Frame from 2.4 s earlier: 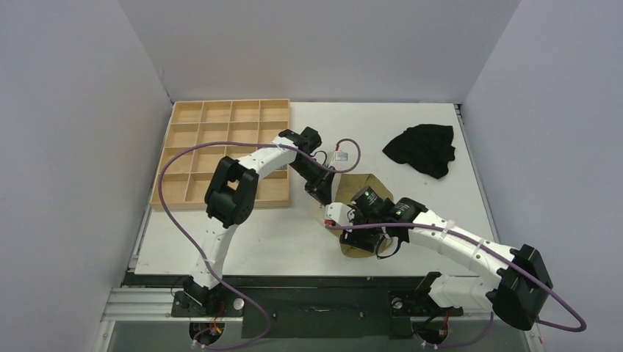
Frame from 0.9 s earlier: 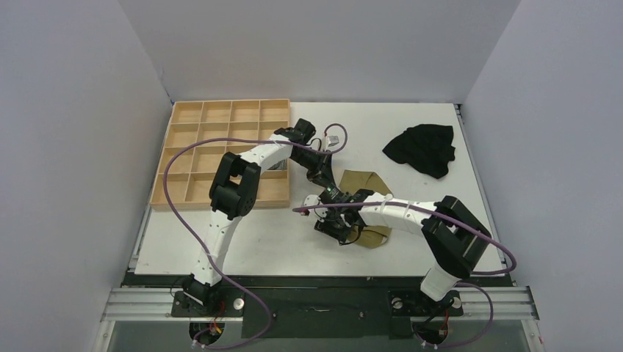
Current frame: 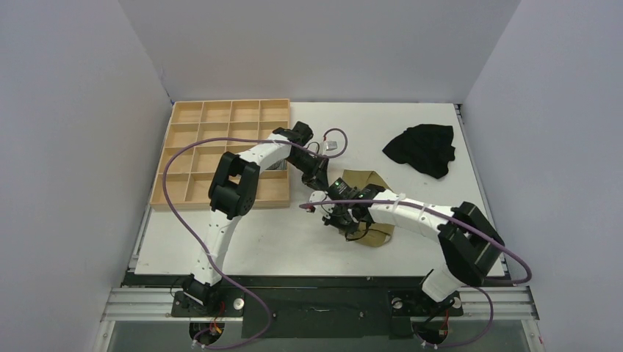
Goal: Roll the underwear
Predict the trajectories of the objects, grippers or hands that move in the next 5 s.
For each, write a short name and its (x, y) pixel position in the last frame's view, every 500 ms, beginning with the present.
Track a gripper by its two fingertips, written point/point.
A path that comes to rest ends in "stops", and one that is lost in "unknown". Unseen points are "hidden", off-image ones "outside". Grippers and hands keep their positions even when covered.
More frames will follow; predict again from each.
robot's left gripper: (330, 195)/(330, 195) (327, 198)/(327, 198) (327, 198)/(327, 198) (325, 202)/(325, 202) (320, 206)/(320, 206) (327, 197)/(327, 197) (338, 191)/(338, 191) (340, 191)/(340, 191) stops
robot's right gripper: (344, 231)/(344, 231) (348, 238)/(350, 232) (346, 242)/(347, 236) (345, 240)/(345, 240) (355, 235)/(355, 235) (369, 223)/(369, 223) (373, 218)/(374, 217) (378, 215)/(382, 213) (377, 205)/(382, 202) (370, 205)/(374, 202) (371, 209)/(373, 208)

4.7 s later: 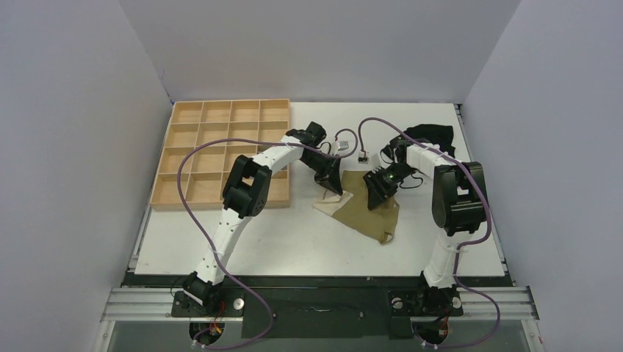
robot's left gripper: (343, 194)/(343, 194) (342, 194)/(342, 194) (340, 194)/(340, 194) (325, 212)/(325, 212) (315, 238)/(315, 238) (317, 230)/(317, 230) (318, 204)/(318, 204) (313, 194)/(313, 194) (311, 194)/(311, 194) (306, 192)/(306, 192) (305, 187)/(308, 187)
robot's right gripper: (369, 208)/(373, 206) (372, 209)/(372, 209) (374, 209)/(374, 209) (372, 225)/(372, 225) (368, 242)/(368, 242) (372, 229)/(372, 229) (370, 197)/(370, 197) (364, 189)/(364, 189) (365, 186)/(365, 186) (363, 186)/(363, 185) (366, 189)/(368, 186)

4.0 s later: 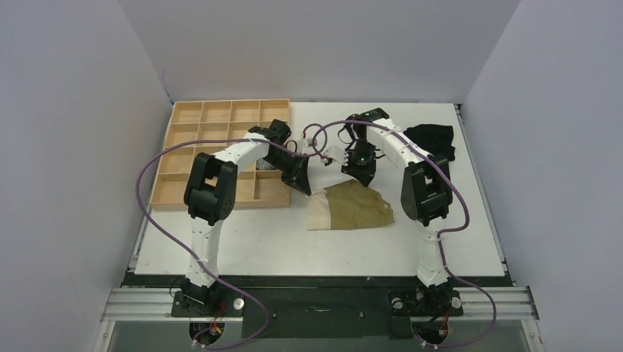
robot's left gripper: (311, 194)/(311, 194) (306, 192)/(306, 192) (305, 187)/(308, 187) (300, 182)/(307, 182) (294, 174)/(302, 174) (295, 174)/(302, 174) (293, 173)/(300, 173) (293, 173)/(300, 173) (293, 173)/(300, 173) (293, 175)/(300, 175) (291, 181)/(299, 180)
robot's right gripper: (365, 186)/(365, 186) (363, 186)/(363, 185) (367, 189)/(368, 186) (349, 184)/(353, 182) (342, 186)/(346, 183) (343, 187)/(348, 184) (343, 188)/(345, 187) (344, 187)/(345, 187) (344, 184)/(344, 184) (345, 179)/(345, 179) (346, 178)/(352, 172)

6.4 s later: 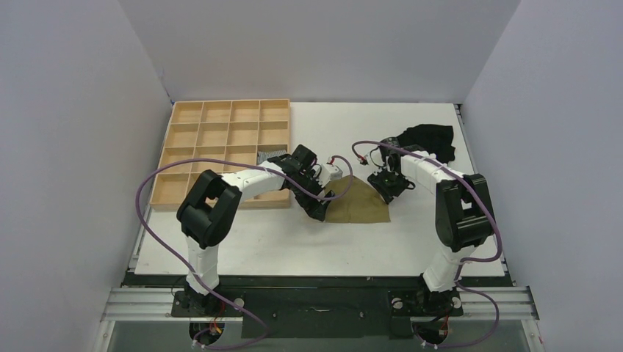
robot's left gripper: (314, 206)/(324, 220) (314, 206)/(325, 220) (314, 206)/(325, 220) (315, 206)/(325, 220) (315, 206)/(325, 220) (316, 207)/(326, 220) (316, 206)/(327, 221) (312, 198)/(324, 217) (293, 172)/(308, 191) (266, 161)/(285, 178) (250, 158)/(271, 173)
robot's right gripper: (387, 203)/(393, 198) (384, 195)/(391, 190) (377, 206)/(383, 201) (385, 207)/(392, 202) (387, 211)/(394, 207) (388, 213)/(394, 208) (382, 197)/(388, 193) (374, 202)/(381, 198) (383, 215)/(389, 210) (374, 236)/(378, 228) (337, 196)/(342, 188)

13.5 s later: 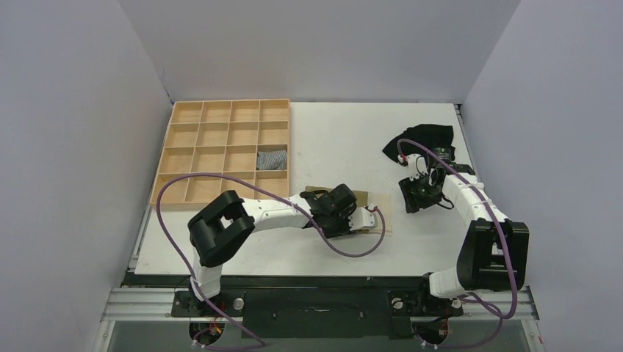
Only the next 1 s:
robot's left gripper: (338, 230)/(339, 235) (341, 228)/(341, 228) (341, 220)/(341, 220)
robot's right gripper: (408, 211)/(417, 208) (406, 220)/(413, 216) (401, 223)/(407, 216)

